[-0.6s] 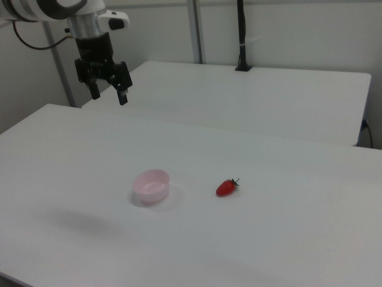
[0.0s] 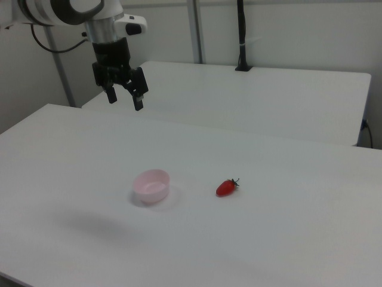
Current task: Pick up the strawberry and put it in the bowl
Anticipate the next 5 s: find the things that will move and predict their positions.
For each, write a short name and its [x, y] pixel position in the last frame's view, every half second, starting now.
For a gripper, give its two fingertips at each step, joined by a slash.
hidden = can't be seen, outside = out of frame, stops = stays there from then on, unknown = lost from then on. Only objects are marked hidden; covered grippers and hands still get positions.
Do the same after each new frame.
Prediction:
red strawberry: [227, 188] [227, 188] [227, 188] [227, 188] [227, 188] [218, 186] [193, 179] [168, 173] [155, 180] [149, 188] [146, 189]
gripper: [139, 109]/[115, 103] [162, 111]/[138, 104] [197, 138]/[175, 129] [221, 172]/[203, 162] [232, 190]/[219, 179] [234, 195]/[225, 189] [226, 176]/[214, 174] [178, 173]/[165, 172] [158, 179]/[144, 178] [153, 158]/[128, 155] [127, 124]/[104, 121]

